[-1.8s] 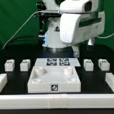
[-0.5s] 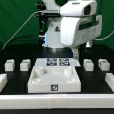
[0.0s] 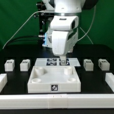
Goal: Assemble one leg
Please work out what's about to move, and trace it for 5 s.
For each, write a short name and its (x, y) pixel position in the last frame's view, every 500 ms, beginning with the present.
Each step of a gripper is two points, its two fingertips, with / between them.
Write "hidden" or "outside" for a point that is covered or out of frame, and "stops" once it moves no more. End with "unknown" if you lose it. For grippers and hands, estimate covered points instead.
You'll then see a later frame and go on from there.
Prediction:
white square tabletop: (54, 79) (54, 79) (54, 79) (54, 79) (54, 79) (55, 79) (55, 79) (60, 81) (69, 83) (78, 85) (87, 86)
robot gripper: (64, 64)/(70, 57) (62, 65)/(67, 58) (61, 67)/(64, 60) (59, 70)/(61, 63) (57, 73)/(58, 66) (56, 73)/(56, 68) (56, 72)/(56, 70) (61, 73)/(61, 71) (69, 75)/(69, 73) (77, 76)/(76, 74) (84, 78)/(84, 76)

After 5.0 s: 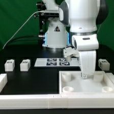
robot gripper: (84, 78)/(84, 76) (85, 80)/(83, 73) (86, 75)/(84, 67) (81, 68)/(86, 62) (84, 68)/(90, 62) (86, 66)/(95, 61) (88, 65)/(101, 60) (91, 65)/(105, 61) (89, 64)/(106, 61) (90, 64)/(107, 61) (91, 64)/(108, 61)

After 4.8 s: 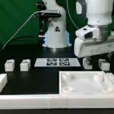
white table leg with tags: (104, 65) (104, 65) (104, 65) (104, 65) (104, 65) (104, 65) (104, 65) (103, 64) (104, 63) (103, 57) (103, 49)
robot gripper: (90, 64)/(108, 61) (93, 64)/(109, 61) (95, 63)/(110, 60) (94, 63)/(110, 61) (94, 64)/(110, 62) (94, 64)/(111, 63) (95, 65)/(109, 64) (99, 65)/(107, 64) (99, 64)/(107, 63) (98, 57)/(106, 56) (97, 49)/(106, 48)

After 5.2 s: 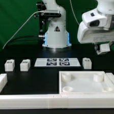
white table leg with tags: (103, 49) (102, 49) (103, 52) (104, 54) (99, 54) (97, 56) (98, 59) (102, 64) (104, 67) (105, 69) (108, 72)
robot gripper: (98, 50)/(106, 48) (97, 49)/(106, 48) (97, 52)/(107, 50) (98, 54)/(108, 52) (93, 54)/(103, 52) (90, 55)/(102, 54) (91, 58)/(103, 57) (95, 63)/(107, 62) (96, 67)/(109, 65) (98, 68)/(111, 67) (101, 70)/(113, 69)

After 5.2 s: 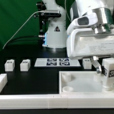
white table leg with tags: (109, 73) (110, 78) (109, 78) stops
robot gripper: (102, 72)/(113, 70) (104, 76)/(113, 74) (103, 77)/(113, 75) (98, 78)/(113, 75) (96, 75)/(113, 72) (95, 67)/(113, 64) (98, 66)/(113, 62) (96, 68)/(113, 63) (95, 71)/(113, 65) (95, 73)/(113, 67) (101, 72)/(113, 69)

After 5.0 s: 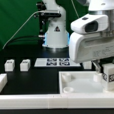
white table leg with tags: (109, 78) (109, 78) (109, 78) (110, 77) (109, 77) stops
robot gripper: (101, 72)/(113, 69) (101, 71)/(113, 70) (103, 70)/(113, 71) (107, 68)/(113, 72) (107, 65)/(113, 73) (103, 69)/(113, 70) (98, 74)/(113, 71) (99, 74)/(113, 69) (102, 73)/(113, 70) (103, 73)/(113, 70) (102, 71)/(113, 71)

